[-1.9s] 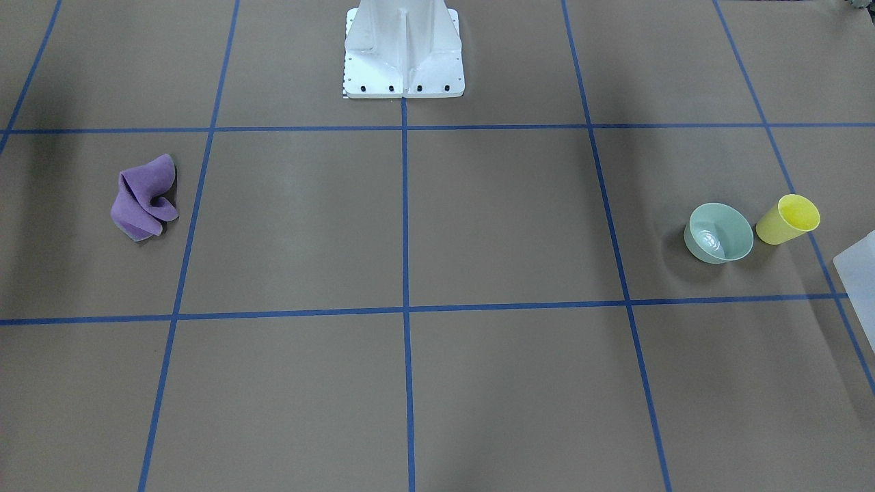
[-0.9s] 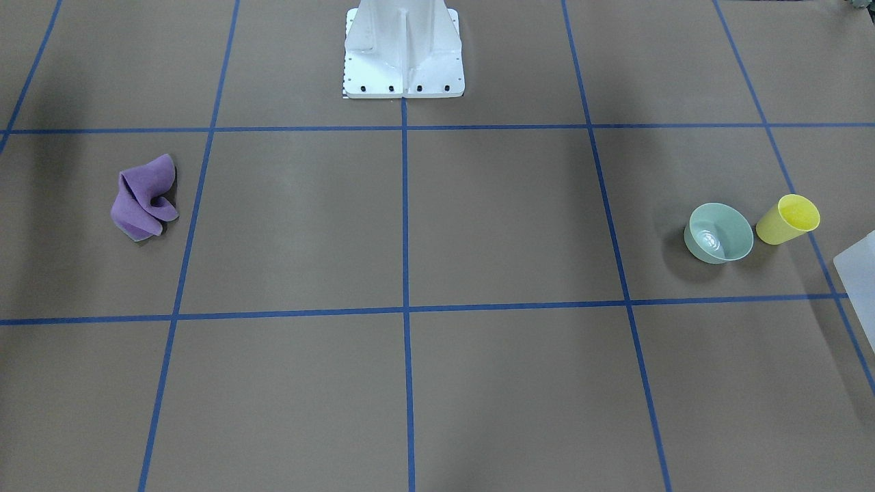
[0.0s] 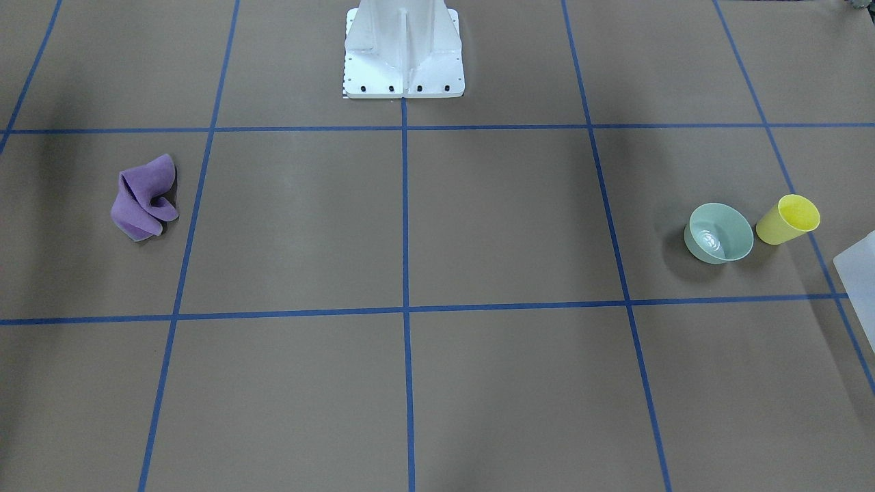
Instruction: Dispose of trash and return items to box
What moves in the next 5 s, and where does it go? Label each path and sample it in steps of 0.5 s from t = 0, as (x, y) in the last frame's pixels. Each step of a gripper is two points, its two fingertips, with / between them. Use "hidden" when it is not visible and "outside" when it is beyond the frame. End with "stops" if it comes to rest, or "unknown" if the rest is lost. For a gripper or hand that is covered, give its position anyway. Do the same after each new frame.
yellow cup: (787, 219) (787, 219) (787, 219) (787, 218) (786, 218) (799, 208) (831, 188) hidden hidden hidden (871, 299)
right gripper: outside outside (816, 208)/(864, 210) (815, 209)/(849, 212) (812, 212)/(828, 215) (811, 213)/(816, 216) outside outside outside outside outside

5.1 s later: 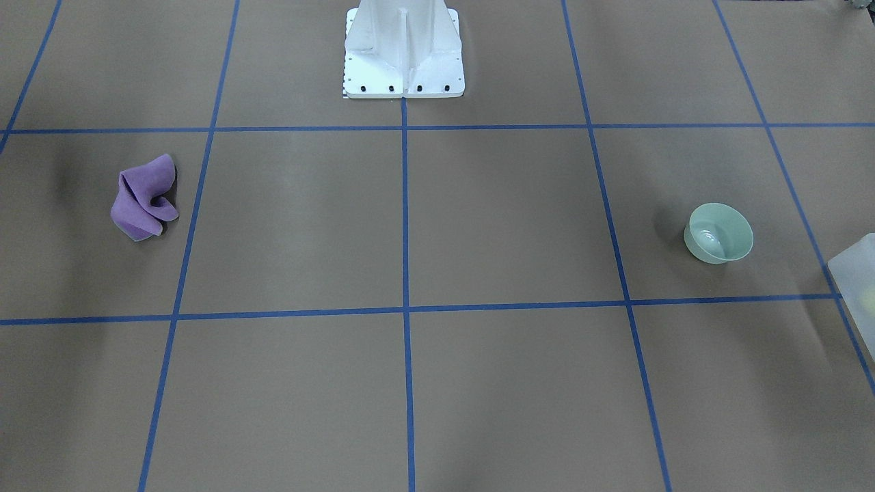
pale green bowl: (718, 234) (718, 234) (718, 234) (718, 234) (718, 234) (746, 227) (775, 221) (800, 216) hidden hidden hidden
right gripper: outside outside (824, 243)/(872, 247) (783, 242)/(830, 251) (725, 241)/(771, 257) (762, 233)/(794, 245) (800, 226)/(818, 234) (833, 220)/(838, 224) outside outside outside

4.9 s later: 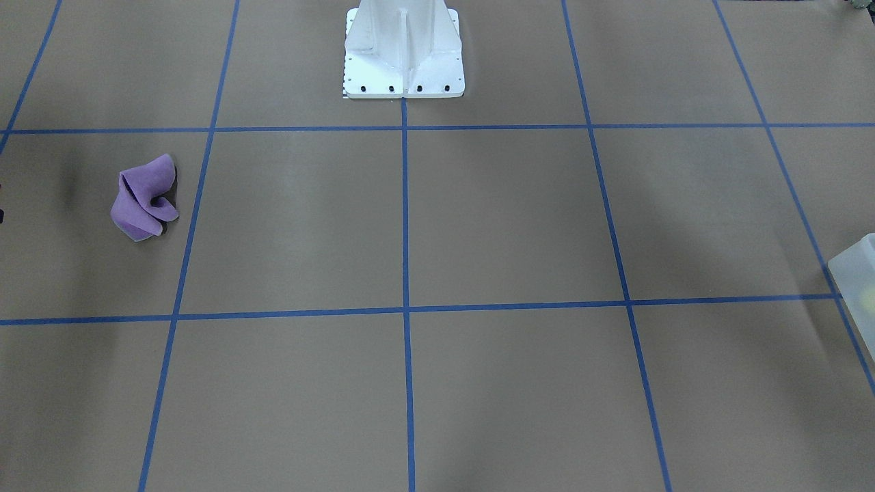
purple cloth: (144, 197) (144, 197) (144, 197) (144, 197) (144, 197) (144, 197) (143, 197) (142, 198) (140, 199) (61, 183) hidden
left gripper: outside outside outside outside outside (116, 199)/(57, 205) (127, 176)/(82, 180) (124, 176)/(96, 177) (122, 175)/(111, 174) outside outside

